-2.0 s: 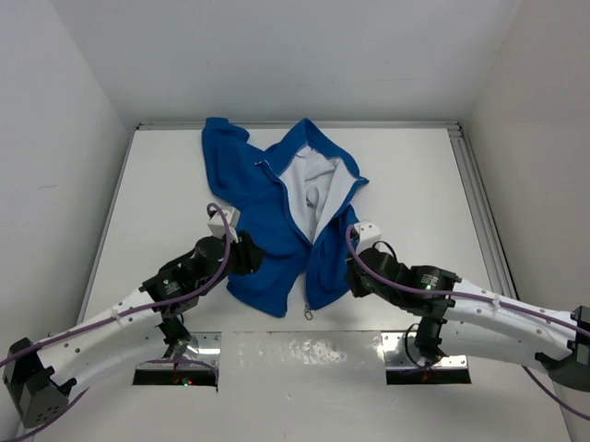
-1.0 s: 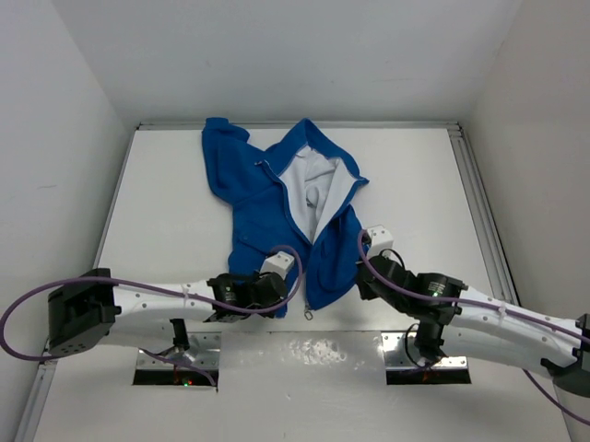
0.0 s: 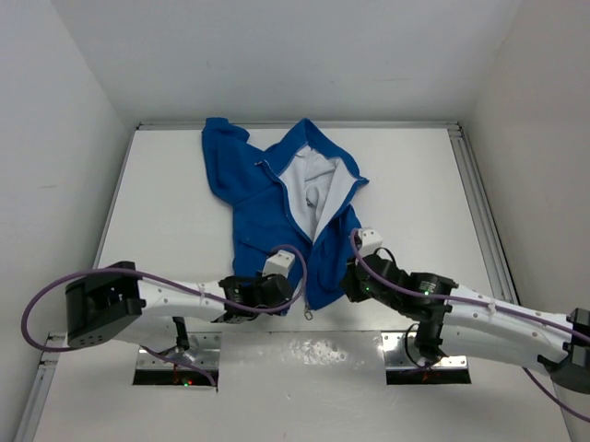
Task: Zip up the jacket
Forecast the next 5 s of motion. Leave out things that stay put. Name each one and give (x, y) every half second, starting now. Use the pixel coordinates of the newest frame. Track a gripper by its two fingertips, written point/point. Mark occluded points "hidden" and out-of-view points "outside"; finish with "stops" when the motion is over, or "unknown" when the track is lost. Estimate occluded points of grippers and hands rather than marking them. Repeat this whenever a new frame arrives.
robot's left gripper: (278, 296)/(279, 297) (282, 265)/(283, 265) (278, 266)/(279, 266) (281, 270)/(283, 270) (277, 276)/(288, 278) (277, 276)/(288, 279) (278, 276)/(288, 279) (284, 277)/(287, 278) (283, 277)/(285, 277) (273, 267)/(274, 267) (275, 268)/(276, 268)
robot's right gripper: (340, 283)/(340, 283) (292, 284)/(307, 282) (287, 281)/(296, 282) (288, 274)/(291, 274) (293, 268)/(293, 268) (288, 268)/(288, 268) (286, 271)/(286, 271) (286, 270)/(286, 270) (286, 271)/(291, 271) (318, 283)/(318, 283) (322, 308)/(330, 305)

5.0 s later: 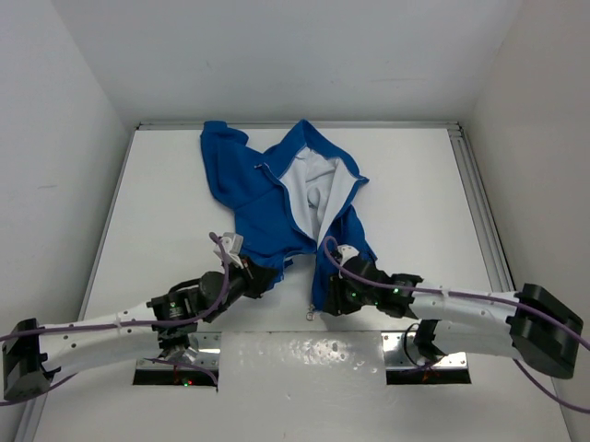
metal zipper pull ring: (310, 315) (310, 315) (310, 315) (310, 312) (311, 306) (311, 280) (312, 270) stops
robot's left gripper: (275, 268)/(276, 268) (273, 264)/(274, 265) (268, 266)/(269, 266) (265, 266)/(266, 266) (261, 268)/(263, 268) (280, 262)/(281, 262) (296, 250)/(297, 250) (297, 247)/(298, 248) (300, 247)/(301, 247) stops
robot's right gripper: (323, 308)/(330, 306) (320, 302)/(331, 297) (315, 301)/(326, 296) (317, 298)/(325, 294) (322, 297)/(322, 297) (318, 273)/(318, 273) (319, 265)/(319, 265) stops

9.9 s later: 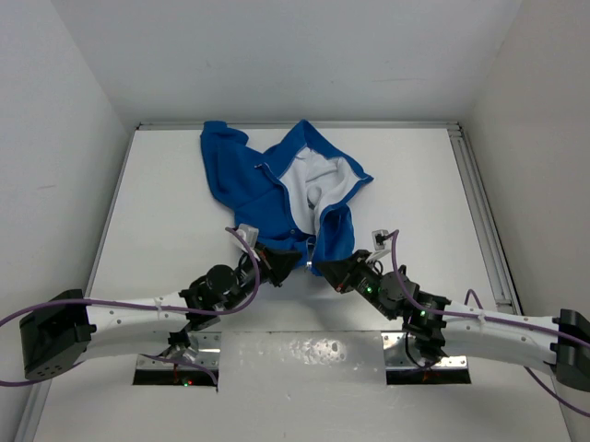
blue jacket with white lining: (286, 198) (286, 198) (286, 199) (286, 201) (286, 208) (288, 216) stops
metal zipper pull ring: (309, 267) (308, 268) (308, 271) (309, 275) (309, 292) (306, 314) (305, 321) stops
robot's left gripper: (300, 252)/(302, 253) (300, 254)/(302, 255) (301, 257)/(303, 258) (301, 267)/(303, 268) (302, 288)/(303, 289) (297, 308)/(298, 309) stops
robot's right gripper: (316, 263)/(316, 263) (316, 262)/(316, 262) (316, 258)/(316, 258) (313, 255)/(313, 255) (315, 276)/(315, 276) (315, 294)/(326, 294) (316, 321)/(318, 321) (303, 326)/(312, 325) (299, 325)/(307, 324) stops

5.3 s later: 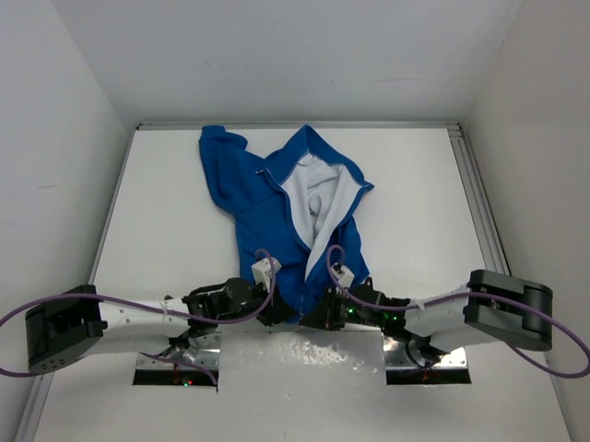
metal zipper pull ring: (301, 320) (304, 314) (305, 314) (305, 316) (304, 312) (302, 303) (304, 301) stops
robot's left gripper: (295, 312)/(296, 313) (290, 311)/(296, 315) (285, 315)/(290, 316) (252, 260)/(260, 258) (272, 244)/(276, 243) (292, 306)/(294, 306) (286, 315)/(297, 316) (286, 310)/(297, 307) (287, 307)/(297, 304) (290, 302)/(291, 301) (291, 307)/(296, 306)
robot's right gripper: (300, 322)/(300, 322) (303, 319)/(303, 319) (305, 320)/(305, 320) (305, 322)/(305, 322) (299, 315)/(299, 315) (298, 309)/(298, 309) stops

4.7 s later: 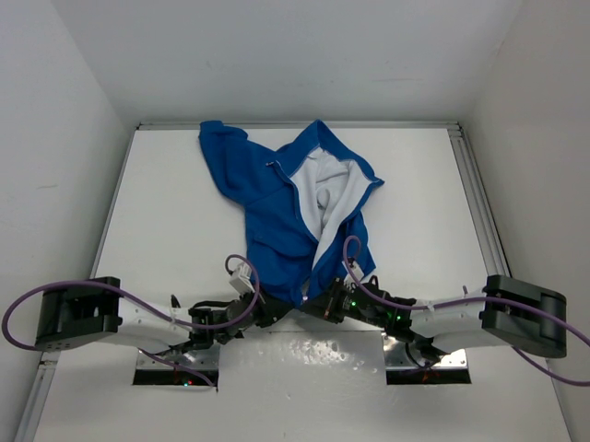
metal zipper pull ring: (304, 298) (303, 296) (303, 295) (303, 295) (304, 295) (303, 296) (296, 289) (301, 267) (294, 288) (291, 296) (290, 298)
robot's left gripper: (291, 303)/(293, 303) (290, 306)/(295, 305) (290, 302)/(297, 301) (288, 299)/(296, 298) (296, 297)/(299, 297) (293, 298)/(294, 298) (292, 304)/(293, 304) (290, 298)/(291, 299) (280, 309)/(281, 309) (275, 309)/(276, 309) (279, 312)/(280, 312)
robot's right gripper: (300, 307)/(300, 307) (299, 304)/(299, 304) (299, 304)/(299, 304) (299, 303)/(299, 303) (299, 303)/(299, 303) (301, 301)/(301, 301) (295, 290)/(295, 290) (295, 262)/(295, 262) (320, 180)/(320, 180) (306, 289)/(309, 287) (292, 300)/(297, 295)

